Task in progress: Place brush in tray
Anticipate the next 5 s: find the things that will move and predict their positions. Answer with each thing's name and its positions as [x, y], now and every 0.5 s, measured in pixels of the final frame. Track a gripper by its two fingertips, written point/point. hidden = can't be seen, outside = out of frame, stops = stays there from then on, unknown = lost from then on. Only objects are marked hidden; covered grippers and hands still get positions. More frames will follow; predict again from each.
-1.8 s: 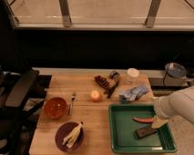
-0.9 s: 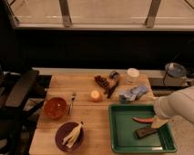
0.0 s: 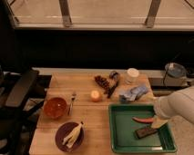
robot's right gripper: [153, 125]/[147, 99] [155, 121]/[146, 96] [153, 100]/[136, 82] [145, 95]/[126, 80] [146, 96]/[125, 83] [141, 89]/[119, 82] [134, 85]/[114, 80] [127, 83]/[108, 78] [126, 83]/[107, 78] [123, 81]/[104, 79] [122, 82]/[104, 80]

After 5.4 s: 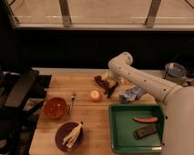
black-handled brush: [114, 84] [114, 84] [114, 84] [114, 84] [114, 83] [114, 82] [112, 78] [113, 75] [115, 79] [116, 96] [116, 98]
robot's right gripper: [120, 85]/[103, 81] [124, 87]/[107, 82] [125, 89]/[109, 82] [124, 89]/[109, 82] [119, 87]/[110, 83] [115, 85]/[114, 85] [114, 81]/[113, 80] [116, 75]/[115, 75] [118, 82]/[117, 82] [119, 97]/[118, 96] [119, 100]/[118, 99]

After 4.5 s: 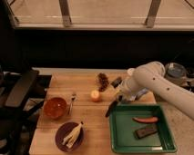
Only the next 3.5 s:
black-handled brush: [116, 96] [116, 98] [118, 105] [121, 114] [124, 120] [125, 121] [126, 123] [127, 127]
robot's right gripper: [119, 97]/[118, 96] [119, 100]/[118, 99] [120, 106]/[119, 106] [124, 115]/[122, 115] [129, 120]/[126, 120] [135, 121]/[120, 119] [137, 122]/[117, 119] [140, 120]/[120, 116]

